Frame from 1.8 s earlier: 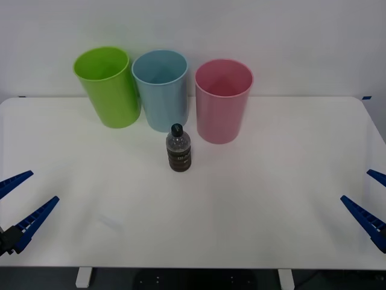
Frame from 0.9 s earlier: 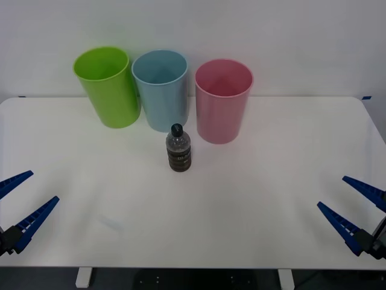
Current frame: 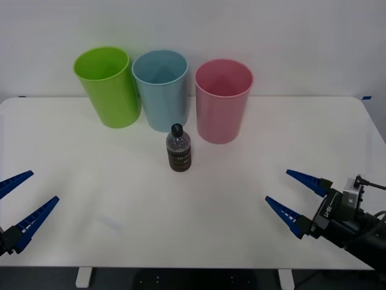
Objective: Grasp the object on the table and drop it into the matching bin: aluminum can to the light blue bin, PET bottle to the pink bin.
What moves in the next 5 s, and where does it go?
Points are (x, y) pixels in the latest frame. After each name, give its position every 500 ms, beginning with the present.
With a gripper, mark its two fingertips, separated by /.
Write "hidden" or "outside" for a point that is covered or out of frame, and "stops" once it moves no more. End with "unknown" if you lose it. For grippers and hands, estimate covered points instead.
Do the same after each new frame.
small PET bottle with dark drink: (179, 150) (179, 150) (179, 150) (179, 150) (179, 150) (179, 150) (179, 150) (179, 149) (180, 149) (184, 144) (195, 137)
robot's right gripper: (269, 197)/(288, 173) (247, 185)/(269, 164) (223, 179)/(247, 158) (200, 175)/(226, 156) (183, 171)/(211, 154) (170, 166)/(197, 149) (164, 159)/(191, 143) (161, 155)/(188, 140) (171, 149)/(179, 145) (174, 144)/(180, 141) (184, 136)/(190, 133)

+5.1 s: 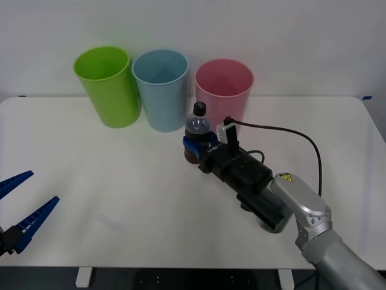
small PET bottle with dark drink: (198, 135) (208, 124) (217, 100) (227, 69) (236, 38) (238, 31) (237, 34) (221, 89) hidden hidden hidden
robot's right gripper: (188, 135)/(194, 132) (197, 128)/(203, 126) (204, 98)/(211, 95) (211, 58)/(217, 56) (223, 33)/(229, 31) (228, 32)/(234, 31) (223, 34)/(233, 32) (211, 37)/(241, 28) (218, 46)/(248, 37) (240, 67)/(268, 55) (267, 100)/(293, 83)

